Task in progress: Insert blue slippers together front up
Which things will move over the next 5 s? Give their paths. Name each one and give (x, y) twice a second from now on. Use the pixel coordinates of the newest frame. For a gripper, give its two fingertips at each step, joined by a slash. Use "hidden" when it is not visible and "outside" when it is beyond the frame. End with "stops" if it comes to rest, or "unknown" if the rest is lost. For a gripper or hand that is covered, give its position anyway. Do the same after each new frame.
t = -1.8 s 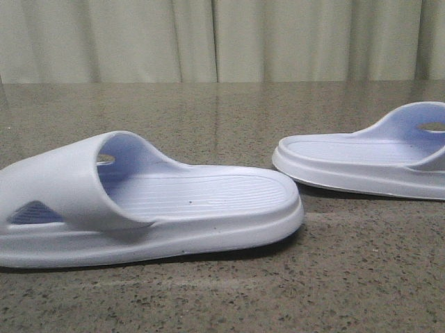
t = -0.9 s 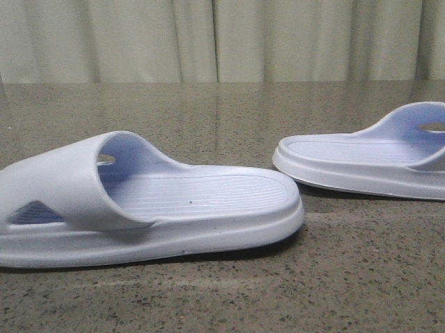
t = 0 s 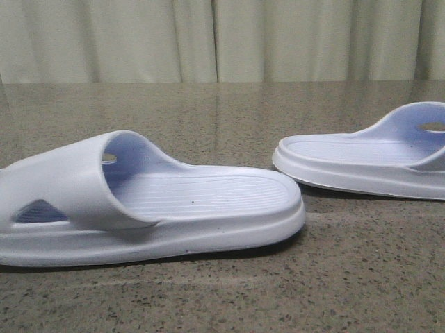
pale blue slipper: (137, 205) (136, 189) (141, 62) (152, 28) (162, 23) (167, 25) stops
pale blue slipper: (379, 157) (379, 157) (379, 157) (379, 157) (379, 157) (379, 157) (378, 155) (375, 150) (372, 145) (358, 101) hidden

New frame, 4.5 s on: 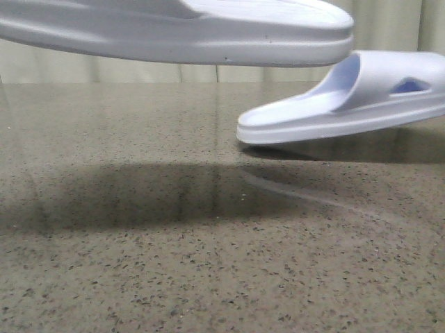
pale blue slipper: (167, 26) (166, 27) (166, 27) (175, 25) (186, 12) (189, 15) (169, 34) (152, 46) (138, 50) (125, 57) (125, 59)
pale blue slipper: (358, 101) hidden hidden hidden hidden hidden hidden (304, 25) (279, 38) (259, 55) (254, 62)
right gripper: outside outside outside outside outside outside outside outside (404, 29)/(414, 52) (366, 54)/(376, 75) (360, 71)/(370, 93)

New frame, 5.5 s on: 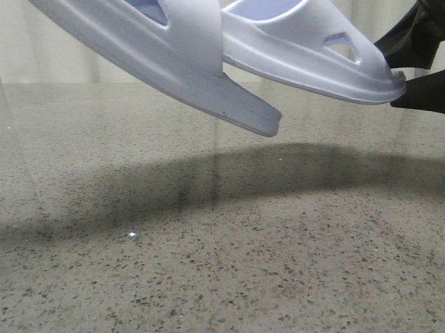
pale blue slipper: (152, 49) (205, 29) (170, 92) (167, 132) (153, 138) (153, 170) (153, 168) stops
pale blue slipper: (278, 40) (362, 8) (333, 85) (317, 126) (289, 117) (279, 112) (280, 115) stops
left gripper: outside outside (53, 35)/(38, 71) (64, 83)/(49, 115) (53, 90)/(39, 133) (42, 92)/(24, 173) outside outside outside outside outside

